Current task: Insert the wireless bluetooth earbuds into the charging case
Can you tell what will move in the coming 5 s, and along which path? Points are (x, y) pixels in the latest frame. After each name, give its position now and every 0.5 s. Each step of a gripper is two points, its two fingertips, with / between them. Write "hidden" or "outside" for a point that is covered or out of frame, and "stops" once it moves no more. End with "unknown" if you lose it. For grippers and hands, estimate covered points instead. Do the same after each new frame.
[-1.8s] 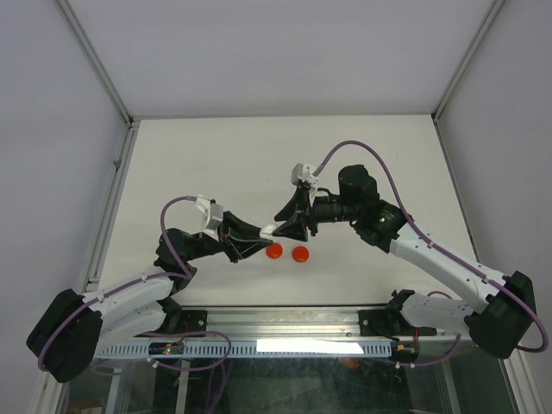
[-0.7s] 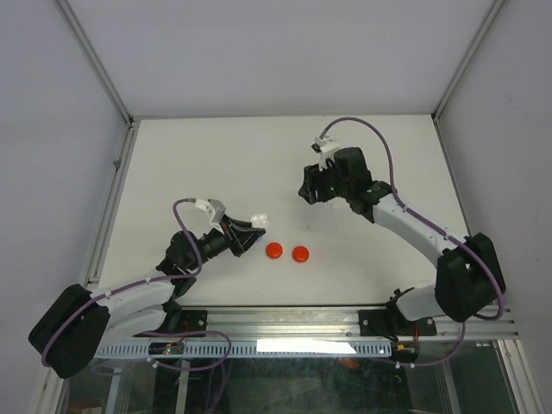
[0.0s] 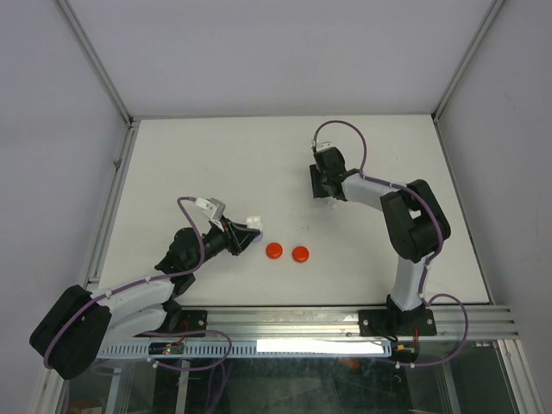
robot's left gripper: (255, 228)/(258, 230) (254, 228)/(258, 230) (252, 226)/(255, 228) (251, 225)/(255, 227) (251, 225)/(255, 227) (251, 225)/(254, 227) (251, 225)/(254, 227) (251, 226)/(255, 228) (251, 226)/(255, 228) (253, 221)/(256, 224) (255, 215)/(258, 218)
robot's right gripper: (317, 191)/(325, 189) (318, 189)/(320, 188) (299, 218)/(301, 217) (297, 231)/(301, 227) (300, 230)/(307, 223) (311, 223)/(320, 218) (307, 213)/(317, 208) (305, 220)/(312, 218) (306, 222)/(310, 221) (304, 218)/(306, 217) (292, 192)/(294, 191)

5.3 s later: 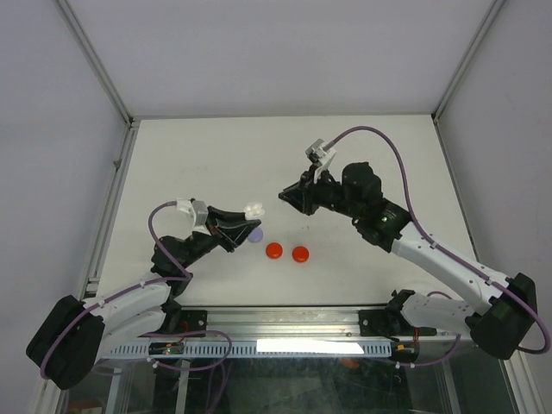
robot's right gripper: (280, 194)/(281, 192) (264, 203)/(265, 201) (258, 212)/(259, 210) (256, 214)/(257, 211) (255, 215)/(256, 212) (256, 219)/(259, 210) (269, 217)/(278, 203) (304, 195)/(320, 189) (326, 204)/(339, 203) (331, 204)/(339, 203) (330, 204)/(334, 204)

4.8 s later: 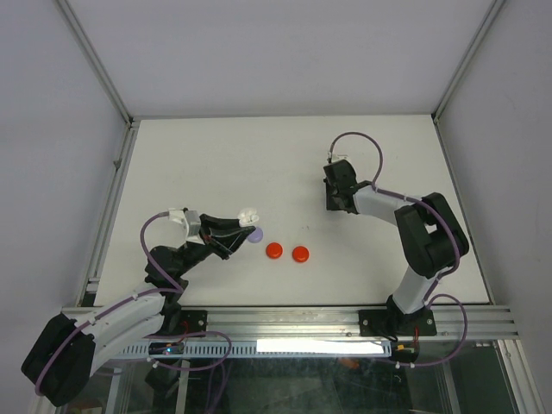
robot's right gripper: (332, 204)/(336, 203) (312, 214)/(315, 213) (294, 231)/(298, 227) (297, 231)/(304, 225) (305, 225)/(313, 219) (296, 218)/(304, 215) (294, 225)/(302, 223) (295, 225)/(301, 223) (293, 225)/(297, 223) (291, 224)/(295, 223) (287, 189)/(290, 188)

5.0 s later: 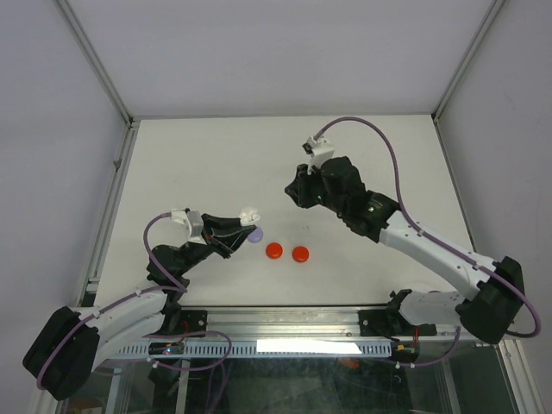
white charging case: (249, 216) (247, 216) (245, 216) (243, 216) (241, 216) (240, 216) (238, 216) (236, 216) (234, 215) stops
white earbud: (252, 217) (250, 217) (248, 217) (246, 217) (244, 217) (242, 217) (240, 217) (238, 216) (236, 216) stops
robot's left gripper: (252, 219)/(255, 224) (256, 213)/(259, 218) (259, 211)/(261, 216) (258, 211)/(260, 217) (258, 211)/(260, 216) (258, 210)/(260, 216) (257, 207)/(259, 213) (256, 205)/(258, 210) (252, 200)/(255, 205) (251, 195)/(254, 199) (245, 204)/(249, 205)
robot's right gripper: (287, 189)/(290, 187) (275, 189)/(277, 187) (258, 201)/(260, 198) (250, 208)/(252, 205) (248, 208)/(250, 205) (248, 207)/(250, 205) (251, 205)/(253, 202) (251, 204)/(253, 202) (250, 214)/(251, 212) (256, 211)/(260, 208) (273, 222)/(280, 217)

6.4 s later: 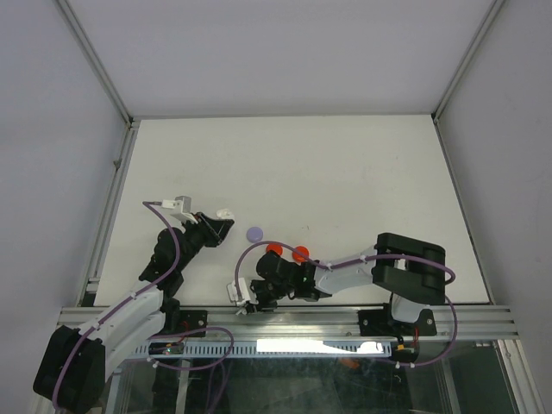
robot's right gripper: (247, 315)/(244, 305) (242, 314)/(239, 306) (242, 313)/(240, 307) (243, 314)/(241, 309) (248, 296)/(247, 293) (266, 285)/(266, 280) (270, 278)/(270, 269) (270, 270)/(271, 260) (273, 277)/(275, 263) (267, 283)/(270, 268) (270, 273)/(273, 260)

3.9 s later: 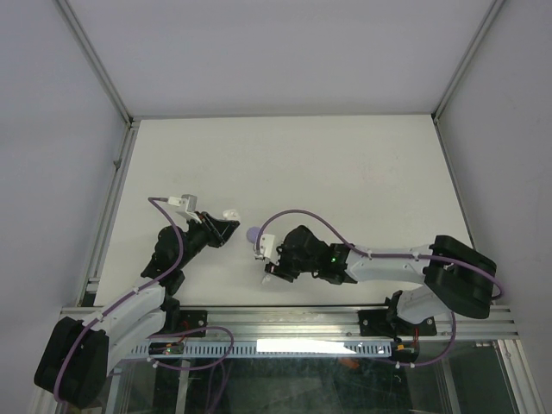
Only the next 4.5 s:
robot's right gripper: (271, 272)/(274, 259) (268, 285)/(271, 270) (270, 276)/(273, 262) (270, 270)/(275, 258) (260, 277)/(267, 260) (261, 277)/(269, 260) (266, 279)/(273, 262) (268, 277)/(275, 263) (266, 273)/(273, 265) (269, 273)/(275, 267)

